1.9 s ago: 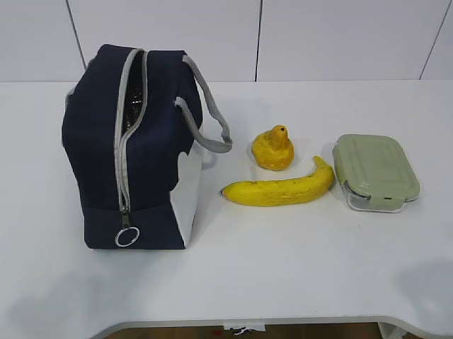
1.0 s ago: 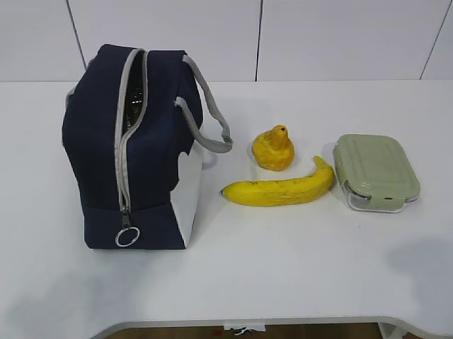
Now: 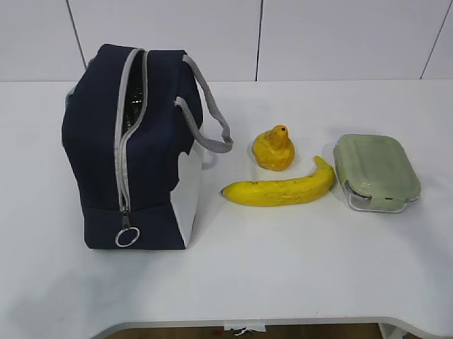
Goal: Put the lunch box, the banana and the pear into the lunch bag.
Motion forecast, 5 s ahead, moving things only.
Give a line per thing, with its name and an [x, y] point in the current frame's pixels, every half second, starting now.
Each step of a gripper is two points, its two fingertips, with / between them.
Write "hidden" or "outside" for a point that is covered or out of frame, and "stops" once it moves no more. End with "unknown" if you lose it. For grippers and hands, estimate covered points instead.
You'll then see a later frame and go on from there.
lunch box with green lid: [376, 172] [376, 172] [376, 172] [376, 172] [376, 172] [374, 172] [372, 171] [370, 170] [369, 170] [379, 153] [396, 109]
robot's right gripper: outside outside outside outside [421, 155]/[437, 179] [387, 164]/[400, 183] [385, 164]/[397, 181] [386, 166]/[396, 179] [387, 167]/[395, 179] [394, 166]/[405, 181] [418, 115]/[430, 134]

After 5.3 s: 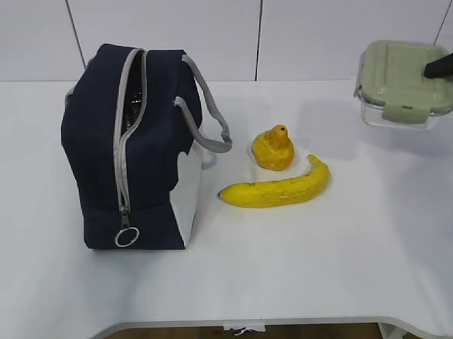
navy lunch bag: [134, 148] [134, 148] [134, 148] [135, 149] [135, 151] [138, 155] [142, 156] [143, 156] [143, 157] [141, 154] [139, 153]
lunch box with green lid: [406, 84] [334, 58] [277, 41] [216, 18] [136, 46] [151, 97] [160, 122] [149, 147] [143, 160] [140, 167] [137, 169]
robot's left gripper: outside outside [41, 101]/[61, 90] [86, 120]/[100, 112] [90, 119]/[91, 119] [88, 122]/[89, 122] [89, 122]/[91, 121] [90, 122]/[92, 122] [89, 123]/[90, 123] [89, 124]/[90, 123] [84, 127]/[85, 127]
robot's right gripper: [424, 74]/[435, 96] [347, 45]/[356, 70] [293, 32]/[302, 60] outside/[253, 10] [152, 29]/[170, 54] [181, 98]/[200, 110] [157, 109]/[178, 120] [156, 153]/[175, 164] [146, 143]/[172, 158] [153, 98]/[177, 119] [198, 70]/[228, 83]

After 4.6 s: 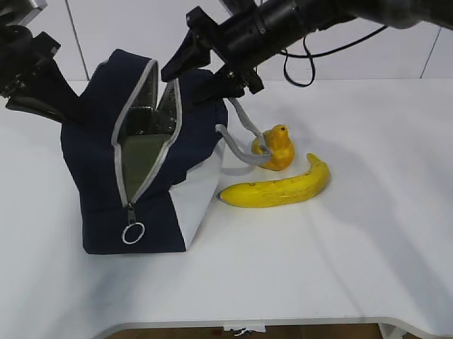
yellow banana: [277, 190] [277, 190] [277, 190] [277, 190] [277, 190] [277, 190] [277, 190] [280, 198] [296, 200] [332, 183] [331, 129]
robot's left gripper: [89, 124]/[90, 123] [80, 130]/[82, 130] [77, 132]/[78, 132] [77, 132]/[78, 132] [77, 132]/[78, 132] [77, 132]/[78, 132] [77, 132]/[78, 132] [76, 133]/[78, 132] [73, 134]/[75, 134] stops
robot's right gripper: [162, 80]/[187, 101] [225, 59]/[257, 69] [286, 117]/[324, 123] [312, 153]/[350, 164] [304, 166]/[336, 181] [296, 174]/[326, 190] [294, 175]/[323, 190] [300, 189]/[320, 199] [323, 195]/[342, 199] [344, 164]/[364, 164] [331, 120]/[350, 115]

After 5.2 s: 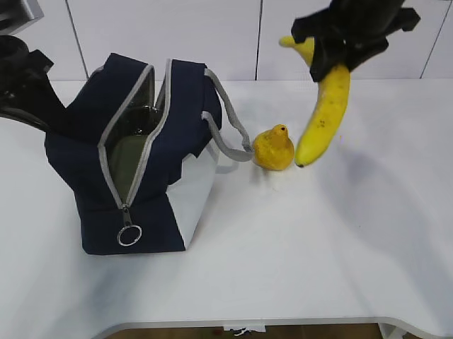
navy lunch bag: [137, 152] [137, 152] [139, 151] [144, 149] [146, 148] [146, 148] [146, 148] [160, 140] [150, 150] stops
lunch box with green lid: [136, 169] [136, 169] [136, 169] [139, 171] [141, 172] [141, 172] [141, 172] [154, 166] [147, 172] stops
yellow banana: [326, 103] [219, 18] [147, 55] [149, 95] [156, 106] [162, 114] [168, 123] [183, 134] [172, 134] stops
robot's left gripper: [73, 134]/[74, 134] [74, 134]/[75, 134] [81, 129]/[82, 129] [98, 115]/[99, 114] [98, 115]/[99, 114] [98, 115]/[99, 114] [98, 115]/[99, 115] [118, 91]/[120, 90] [96, 119]/[97, 118] [93, 122]/[94, 121] [93, 122]/[94, 121]
robot's right gripper: [314, 74]/[333, 71] outside [149, 23]/[164, 33] [147, 75]/[161, 83] [148, 77]/[171, 88] [154, 77]/[181, 90] [153, 49]/[182, 63] [201, 56]/[227, 66] [256, 84]/[284, 87] [262, 120]/[290, 121] [262, 139]/[289, 140]

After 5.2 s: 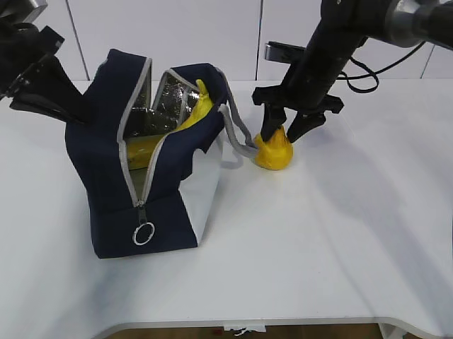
navy lunch bag: [148, 153] [148, 153] [148, 153] [148, 153] [148, 153] [149, 153] [150, 153] [179, 137] [211, 120] [231, 134] [232, 142]
yellow banana: [169, 134] [169, 134] [169, 134] [170, 135] [170, 137] [166, 135] [166, 134] [189, 118] [214, 101] hidden [248, 129]
yellow pear: [273, 149] [275, 123] [249, 65] [192, 69] [162, 129] hidden hidden hidden hidden hidden hidden
robot's left gripper: [93, 122]/[94, 121] [92, 122]/[93, 122] [92, 123]/[93, 122] [92, 123]/[93, 122] [92, 123]/[93, 122] [92, 122]/[93, 122] [92, 122]/[93, 122] [141, 99]/[142, 98] [168, 97]/[169, 96] [210, 99]/[211, 97] [190, 101]/[206, 86]
robot's right gripper: [265, 139]/[287, 140] [272, 127]/[286, 128] [255, 42]/[270, 47] [188, 37]/[204, 47] [165, 72]/[199, 85] [208, 79]/[243, 83] [205, 105]/[227, 109] [249, 74]/[249, 74] [275, 50]/[276, 50] [252, 63]/[273, 63] [249, 28]/[286, 31]

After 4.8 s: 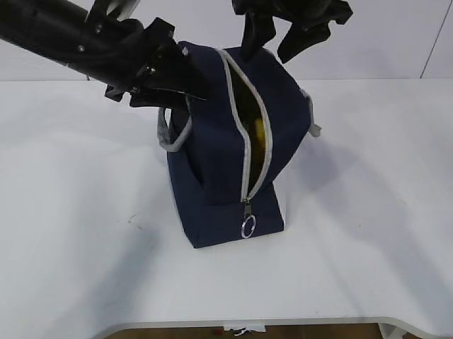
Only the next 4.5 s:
yellow banana: [248, 129] [248, 129] [249, 130] [250, 130] [251, 130] hidden [262, 136] [264, 139] stops
robot's left gripper: [205, 106]/[219, 95] [159, 93]/[173, 76] [41, 107]/[68, 106] [27, 97]/[54, 96] stops
robot's right gripper: [244, 58]/[277, 59] [270, 35]/[309, 38] [293, 32]/[333, 29] [262, 81]/[300, 69] [265, 90]/[303, 76] [269, 167]/[297, 150] [259, 161]/[285, 140] [271, 189]/[296, 161] [256, 243]/[278, 220] [241, 249]/[264, 227]

